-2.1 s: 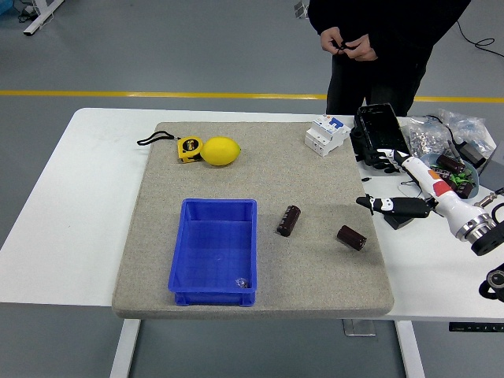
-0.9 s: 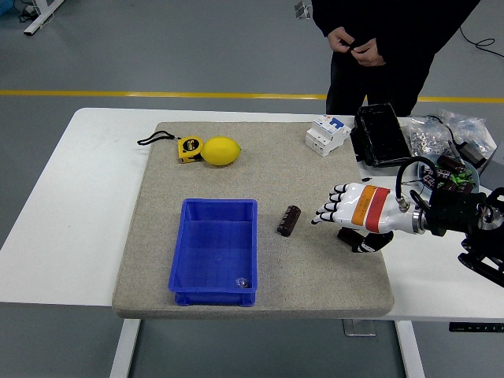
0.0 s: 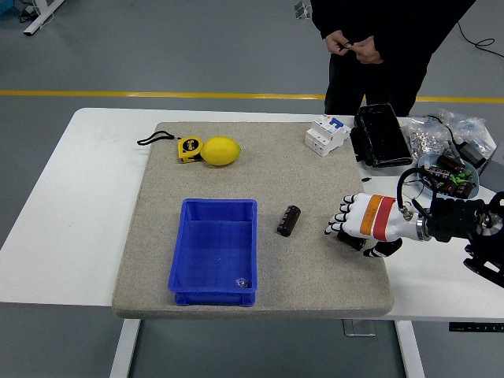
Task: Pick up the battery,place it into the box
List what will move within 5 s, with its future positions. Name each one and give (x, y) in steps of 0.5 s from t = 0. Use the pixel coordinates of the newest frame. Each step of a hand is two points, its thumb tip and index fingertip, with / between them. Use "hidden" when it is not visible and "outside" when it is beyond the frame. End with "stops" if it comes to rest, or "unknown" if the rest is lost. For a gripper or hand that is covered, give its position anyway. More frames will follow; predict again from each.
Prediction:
short dark cylindrical battery: (351, 238) (351, 238) (351, 238) (352, 238) (355, 240) (354, 238) (327, 210) (263, 192) (219, 211) (209, 244) (209, 257)
white five-fingered robot hand: (364, 254)/(325, 233) (368, 252)/(332, 232) (373, 246)/(337, 227) (371, 248)/(338, 228) (369, 248)/(342, 231) (367, 243)/(340, 228) (341, 216)/(314, 200) (277, 200)/(250, 181) (234, 217)/(203, 195) (238, 222)/(200, 183) (276, 213)/(254, 157)
human hand on the left: (347, 45)/(343, 54) (344, 54)/(340, 61) (345, 57)/(342, 64) (345, 59)/(341, 65) (342, 68)/(336, 71) (340, 74)/(334, 75) (346, 71)/(342, 74) (343, 50)/(338, 59) (334, 37)/(330, 49) (328, 48)/(324, 54) (329, 44)/(326, 47)
human hand on the right: (353, 44)/(348, 48) (350, 55)/(346, 57) (348, 54)/(350, 60) (347, 59)/(349, 66) (346, 59)/(344, 69) outside outside outside outside outside (428, 72)/(432, 76)

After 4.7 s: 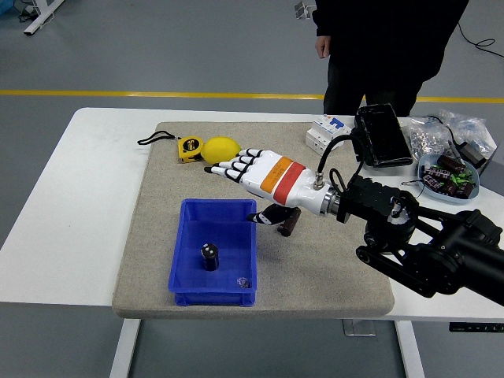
white five-fingered robot hand: (247, 218)/(205, 169) (295, 209)/(287, 148) (287, 225)/(287, 174) (281, 237)/(289, 195) (281, 235)/(295, 198) (276, 238)/(289, 202) (278, 240)/(294, 205) (280, 238)/(297, 206) (281, 235)/(298, 206) stops
human hand on the left: (326, 55)/(322, 58) (331, 37)/(329, 40) (318, 55)/(312, 59) (313, 73)/(304, 77) (325, 90)/(320, 95) (292, 96)/(282, 105) (292, 100)/(274, 116) (292, 101)/(275, 117) (291, 101)/(276, 117) (290, 102)/(280, 112) (289, 102)/(284, 103)
human hand on the right: outside (428, 72)/(432, 76) (436, 93)/(443, 98) (451, 111)/(461, 119) (471, 120)/(494, 136) (433, 119)/(483, 137) (434, 120)/(484, 138) stops

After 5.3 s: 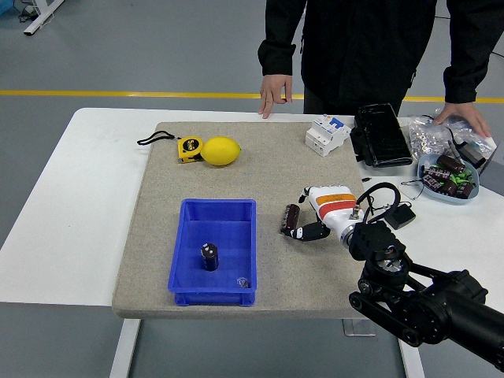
long dark cylindrical battery: (290, 220) (290, 220) (290, 220) (289, 219) (290, 219) (290, 219) (293, 215) (296, 191) (259, 172) (223, 205) (229, 230)
white five-fingered robot hand: (285, 233)/(300, 202) (283, 236)/(293, 194) (282, 235)/(291, 196) (283, 236)/(293, 198) (283, 236)/(293, 203) (283, 236)/(293, 203) (286, 232)/(296, 199) (288, 208)/(299, 176) (252, 192)/(263, 154) (217, 223)/(221, 178) (220, 223)/(219, 162)
human hand on the left: (289, 102)/(283, 102) (290, 101)/(284, 102) (290, 100)/(284, 102) (349, 65)/(349, 80) (343, 75)/(343, 84) (314, 82)/(314, 86) (301, 75)/(298, 79) (295, 92)/(287, 90) (284, 92)/(279, 89) (283, 97)/(278, 93) (279, 93)/(274, 90)
human hand on the right: (436, 122)/(482, 135) (436, 122)/(480, 134) (434, 123)/(475, 132) (434, 123)/(475, 133) (434, 123)/(475, 133) (434, 123)/(475, 133) (434, 123)/(475, 133) (434, 123)/(475, 133) (434, 123)/(475, 133) (431, 118)/(466, 125) (426, 105)/(434, 105)

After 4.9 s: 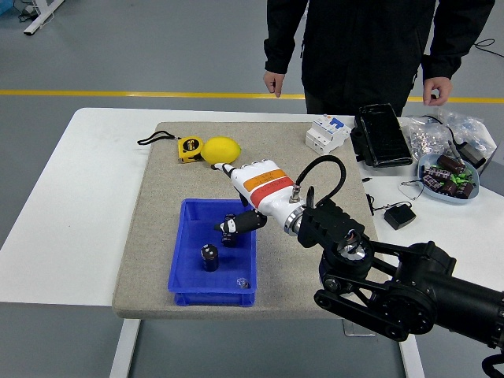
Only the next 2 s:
white five-fingered robot hand: (214, 228)/(212, 167) (242, 203)/(248, 143) (303, 178)/(326, 132) (387, 171)/(396, 185) (439, 182)/(414, 195)
human hand on the left: (278, 96)/(272, 92) (283, 82)/(278, 80) (298, 77)/(293, 80) (269, 89)/(257, 95) (237, 207)/(232, 224)
human hand on the right: (427, 103)/(436, 103) (422, 112)/(430, 114) (420, 114)/(430, 115) (400, 105)/(401, 109) (386, 80)/(384, 85)

